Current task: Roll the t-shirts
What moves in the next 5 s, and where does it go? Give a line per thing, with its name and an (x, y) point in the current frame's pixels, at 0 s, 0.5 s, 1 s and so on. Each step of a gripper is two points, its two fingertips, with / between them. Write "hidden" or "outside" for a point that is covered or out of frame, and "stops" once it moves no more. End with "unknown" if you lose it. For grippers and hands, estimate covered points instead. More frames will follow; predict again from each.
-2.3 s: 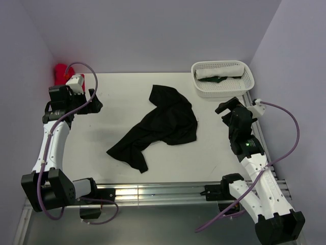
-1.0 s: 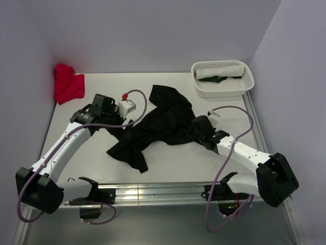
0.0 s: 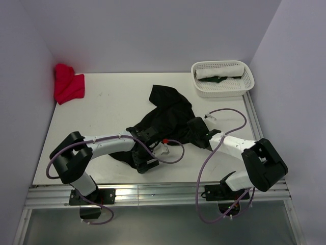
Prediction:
black t-shirt: (159, 125) (157, 123) (154, 120) (147, 116) (152, 112) (148, 95) (147, 67) (149, 99) (148, 108) stops
robot's left gripper: (138, 159)/(142, 172) (139, 162)/(139, 162) (125, 112)/(125, 112) (87, 97)/(87, 97) (85, 94)/(85, 94) (88, 58)/(88, 58) (84, 55)/(84, 55) (98, 123)/(98, 123) (96, 122)/(100, 123) (89, 118)/(95, 120) (89, 125)/(95, 126)
robot's right gripper: (188, 137)/(195, 141) (190, 137)/(190, 137) (193, 120)/(193, 120) (215, 96)/(215, 96) (220, 90)/(220, 90) (188, 47)/(188, 47) (199, 53)/(199, 53) (195, 110)/(195, 110) (189, 106)/(194, 110) (190, 109)/(197, 114) (181, 123)/(187, 127)

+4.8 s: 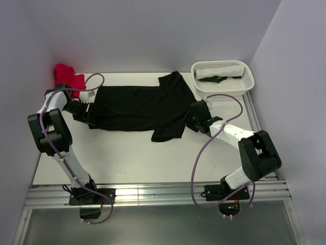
robot's right gripper: (182, 122)/(189, 126) (180, 124)/(185, 127) (179, 127)/(184, 130) (170, 136)/(176, 138) (165, 137)/(171, 138) (168, 138)/(169, 139) (171, 139)/(171, 139) (173, 144)/(175, 144) (179, 142)/(186, 143) (174, 150)/(183, 151) (173, 145)/(182, 146)

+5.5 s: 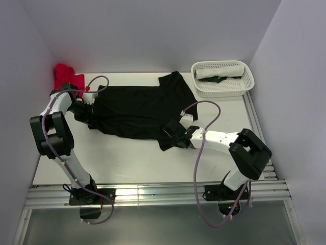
black t-shirt: (149, 112) (149, 111) (148, 115) (148, 116) stops
robot's left gripper: (93, 125)/(93, 125) (91, 124)/(91, 124) (88, 134)/(88, 134) (87, 141)/(87, 141) stops
robot's right gripper: (178, 142)/(178, 142) (184, 140)/(184, 140) (184, 150)/(184, 150) (176, 151)/(185, 152) (187, 152)/(195, 154) (184, 151)/(191, 154) (190, 155)/(195, 158) (193, 153)/(197, 156) (189, 150)/(194, 154) (188, 151)/(193, 155) (188, 152)/(191, 155)

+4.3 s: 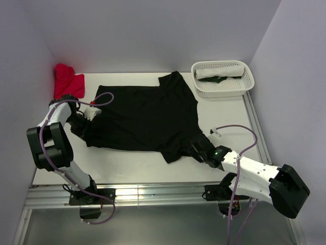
robot's left gripper: (87, 140)/(87, 140) (87, 140)/(87, 140) (87, 140)/(87, 140) (87, 142)/(87, 142) (89, 142)/(89, 142) (89, 138)/(91, 138) (82, 149)/(89, 151) (86, 148)/(93, 150) (89, 149)/(94, 150) (89, 153)/(92, 154) (91, 151)/(91, 151)
robot's right gripper: (188, 150)/(193, 154) (187, 152)/(192, 156) (190, 154)/(190, 154) (195, 151)/(195, 151) (194, 146)/(194, 146) (193, 144)/(193, 144) (193, 140)/(193, 140) stops

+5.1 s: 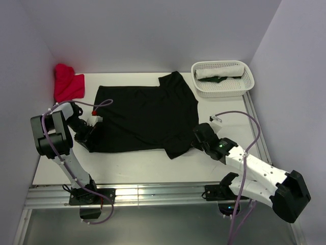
black t-shirt: (146, 118) (146, 118) (147, 117) (147, 115) (147, 113) (147, 111) stops
robot's left gripper: (91, 150)/(91, 150) (87, 150)/(87, 150) (85, 143)/(85, 143) (90, 128)/(90, 128) (94, 122)/(94, 122) (95, 119)/(95, 119) (96, 117)/(96, 117) (96, 116)/(96, 116) (93, 114)/(97, 115) (91, 112)/(97, 113) (91, 111)/(97, 112)
robot's right gripper: (194, 141)/(194, 141) (197, 145)/(197, 145) (197, 145)/(197, 145) (192, 128)/(192, 128) (192, 121)/(192, 121) (193, 120)/(193, 120) (191, 115)/(191, 115) (192, 116)/(192, 116) (192, 115)/(192, 115) (190, 111)/(196, 114) (191, 123)/(196, 125)

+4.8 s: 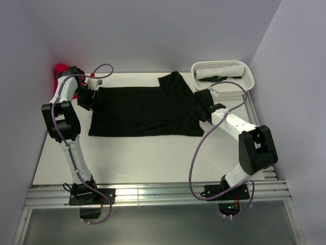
robot's right gripper: (192, 114)/(198, 117) (187, 125)/(192, 127) (187, 129)/(193, 132) (189, 128)/(189, 128) (185, 106)/(185, 106) (186, 105)/(186, 105) (184, 103)/(188, 105) (179, 110)/(185, 113) (177, 117)/(178, 118) (172, 108)/(172, 108) (168, 105)/(169, 106)

